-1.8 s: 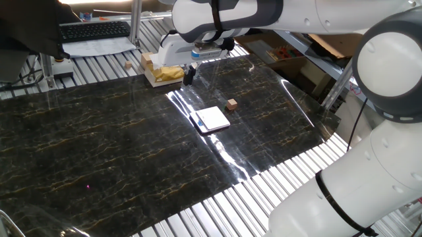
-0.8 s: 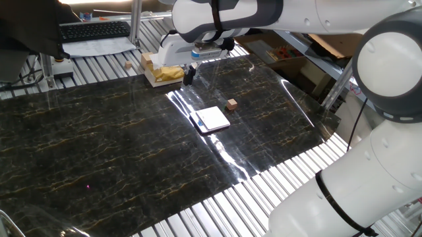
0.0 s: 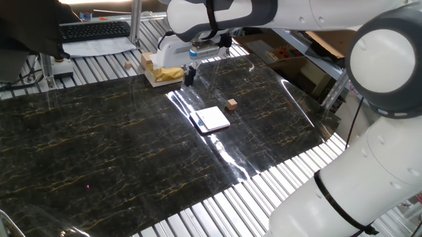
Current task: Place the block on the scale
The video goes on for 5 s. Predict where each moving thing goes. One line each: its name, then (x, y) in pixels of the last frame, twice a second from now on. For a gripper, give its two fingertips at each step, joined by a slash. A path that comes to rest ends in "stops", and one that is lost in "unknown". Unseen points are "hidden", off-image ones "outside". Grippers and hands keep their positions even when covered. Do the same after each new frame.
robot gripper: (187, 86)/(190, 85) (188, 87)/(192, 86) (190, 87)/(194, 87) (194, 90)/(197, 90) (199, 92)/(203, 92) (205, 93)/(209, 93) (210, 94)/(214, 94) (215, 97)/(218, 97) (217, 101)/(220, 100) (216, 103)/(220, 103) (213, 102)/(216, 101)

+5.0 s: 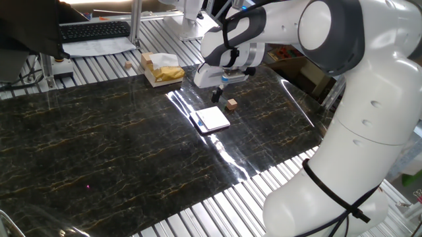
robot gripper: (213, 102)/(216, 101) (214, 102)/(217, 101) (214, 102)/(217, 101) (215, 101)/(219, 100) (222, 96)/(225, 95) (227, 92)/(230, 92) (228, 92)/(231, 92) (227, 94)/(230, 93) (226, 95)/(230, 94) stops

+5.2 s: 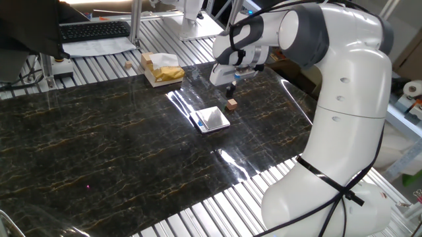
robot gripper: (228, 97)/(231, 97) (229, 101)/(232, 100) (231, 101)/(233, 101) (231, 101)/(234, 100) (231, 101)/(234, 100) (231, 101)/(234, 100) (231, 101)/(234, 101) (231, 101)/(234, 101) (230, 102)/(235, 101) (228, 102)/(237, 100) (224, 103)/(240, 99)

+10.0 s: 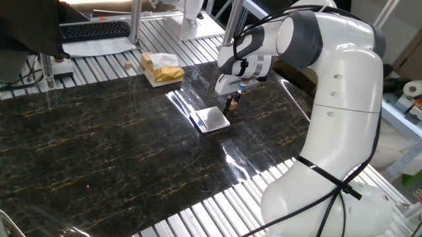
small wooden block: (233, 105) (233, 105) (232, 103) (230, 101) (225, 102) (221, 107) (220, 108) (218, 109) (216, 111) (215, 112) (213, 114)
robot gripper: (227, 107)/(235, 104) (227, 107)/(235, 104) (226, 105)/(234, 102) (224, 103)/(232, 101) (219, 104)/(227, 101) (215, 109)/(224, 106) (214, 110)/(222, 107) (212, 111)/(221, 108) (210, 113)/(218, 110) (209, 114)/(217, 111) (207, 115)/(216, 112)

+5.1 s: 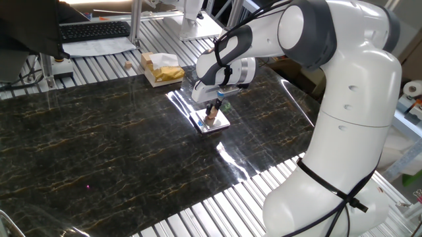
robot gripper: (207, 115)/(216, 112) (207, 116)/(215, 113) (206, 116)/(215, 113) (206, 116)/(215, 113) (206, 117)/(215, 113) (206, 117)/(215, 113) (206, 117)/(215, 113) (205, 117)/(217, 112) (201, 118)/(220, 112) (201, 116)/(221, 110) (202, 112)/(223, 106)

